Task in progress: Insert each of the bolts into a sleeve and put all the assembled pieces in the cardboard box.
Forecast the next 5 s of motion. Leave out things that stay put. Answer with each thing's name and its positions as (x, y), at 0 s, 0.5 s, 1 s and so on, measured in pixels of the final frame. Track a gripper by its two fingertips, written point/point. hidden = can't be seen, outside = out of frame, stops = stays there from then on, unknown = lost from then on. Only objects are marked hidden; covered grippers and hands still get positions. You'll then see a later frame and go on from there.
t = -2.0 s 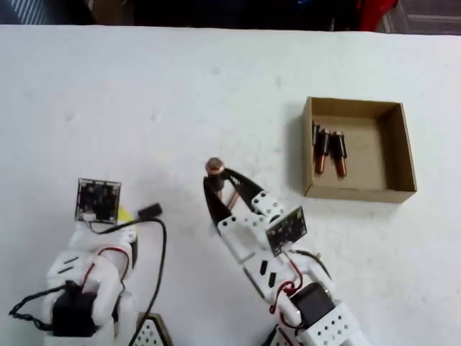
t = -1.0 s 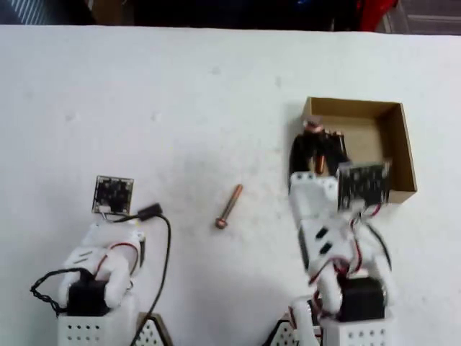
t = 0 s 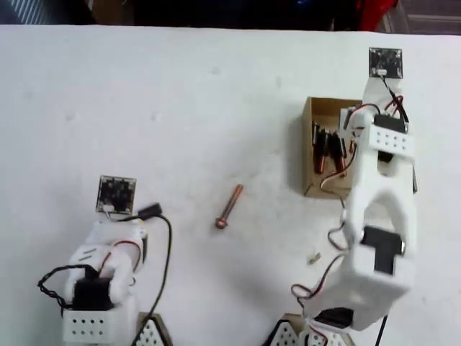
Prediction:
left gripper: (126, 219)/(134, 219) (126, 219)/(134, 219) (126, 219)/(134, 219) (121, 220)/(128, 219) (107, 220)/(115, 220) (93, 221)/(101, 220) (79, 225)/(86, 222) (65, 230)/(73, 226) (61, 231)/(69, 228) stops
right gripper: (346, 133)/(359, 134) (344, 137)/(358, 137) (351, 116)/(365, 117) (339, 110)/(353, 110) (299, 127)/(313, 125) (260, 143)/(272, 140) (221, 159)/(232, 155) (194, 172)/(205, 166) (158, 184)/(171, 174) (141, 194)/(153, 181) (144, 202)/(151, 187)

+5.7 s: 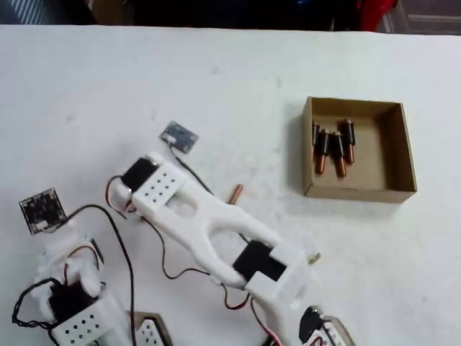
black sleeve: hidden hidden (150, 212) (162, 204) (183, 190) (204, 176) hidden hidden hidden hidden hidden
right gripper: (148, 213)/(149, 194) (149, 216)/(149, 198) (152, 218)/(149, 203) (165, 209)/(161, 197) (186, 196)/(181, 184) (206, 182)/(202, 170) (263, 146)/(261, 135) (281, 161)/(284, 150) (274, 196)/(278, 186) (275, 211)/(280, 201) (271, 203)/(276, 193)

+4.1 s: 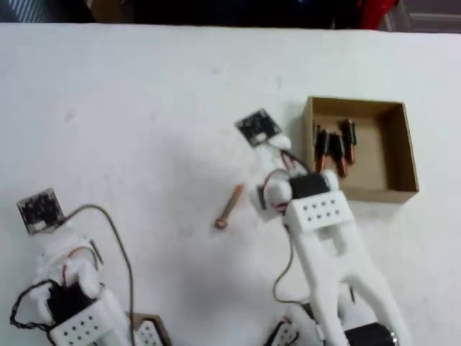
black sleeve: hidden hidden hidden hidden hidden hidden hidden hidden hidden (265, 170) (240, 179)
right gripper: (273, 203)/(277, 193) (275, 213)/(280, 203) (270, 200)/(275, 190) (267, 196)/(272, 186) (264, 196)/(269, 186) (263, 194)/(269, 184) (277, 170)/(283, 159) (278, 173)/(287, 164) (273, 181)/(286, 172) (256, 173)/(272, 166) (231, 183)/(247, 173)

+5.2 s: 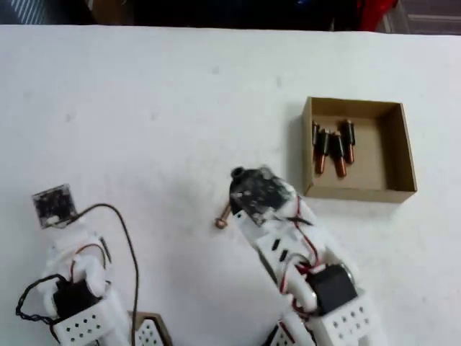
black sleeve: (241, 180) (249, 183) (275, 177) (287, 173) (300, 170) (307, 167) stops
copper bolt: (229, 207) (229, 207) (229, 207) (229, 207) (229, 207) (229, 207) (229, 207) (230, 207) (219, 202) (201, 193) (182, 185)
left gripper: (73, 227)/(81, 224) (94, 220)/(102, 219) (120, 218)/(129, 219) (152, 211)/(162, 216) (183, 204)/(195, 212) (207, 204)/(220, 213) (218, 210)/(230, 218) (223, 213)/(233, 220) (211, 207)/(218, 213) (189, 195)/(193, 201) (167, 183)/(168, 190)
right gripper: (232, 183)/(248, 172) (238, 185)/(256, 173) (263, 174)/(282, 169) (276, 169)/(295, 166) (288, 164)/(308, 164) (296, 161)/(316, 162) stops

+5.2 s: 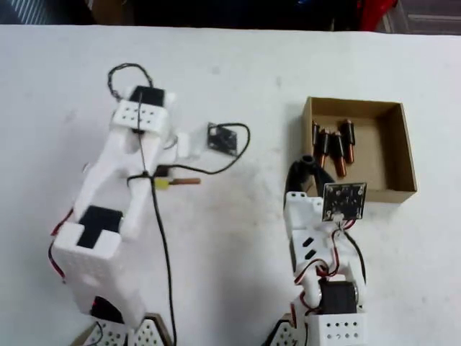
copper bolt: (175, 182) (174, 187) (174, 194) stops
left gripper: (158, 178)/(158, 185) (157, 182)/(156, 191) (157, 187)/(155, 197) (158, 188)/(156, 199) (159, 180)/(158, 193) (161, 167)/(167, 180) (160, 157)/(179, 162) (153, 175)/(169, 174) (153, 186)/(168, 182) (158, 192)/(170, 186) (161, 195)/(170, 187)

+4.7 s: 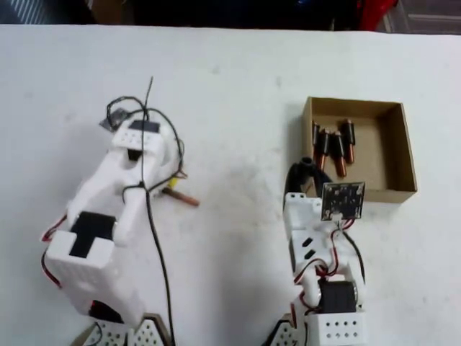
black sleeve: (305, 171) (305, 171) (305, 171) (305, 171) (305, 171) (305, 171) (305, 171) (304, 171) (279, 177) (224, 193) (219, 177)
copper bolt: (176, 195) (176, 195) (176, 196) (170, 199) (159, 201) (151, 200) (155, 199) (156, 191) (154, 177) hidden (130, 149)
left gripper: (160, 195)/(170, 187) (161, 195)/(170, 187) (164, 194)/(171, 188) (159, 193)/(167, 189) (154, 192)/(163, 191) (150, 189)/(161, 192) (152, 189)/(164, 191) (153, 180)/(163, 181) (146, 162)/(155, 165) (133, 153)/(143, 157) (128, 141)/(143, 143)
right gripper: (295, 165)/(314, 166) (295, 165)/(314, 166) (295, 165)/(314, 166) (295, 165)/(314, 166) (295, 165)/(314, 166) (295, 165)/(314, 166) (295, 165)/(314, 166) (294, 165)/(313, 166) (269, 173)/(286, 171) (213, 193)/(230, 185) (208, 177)/(227, 169)

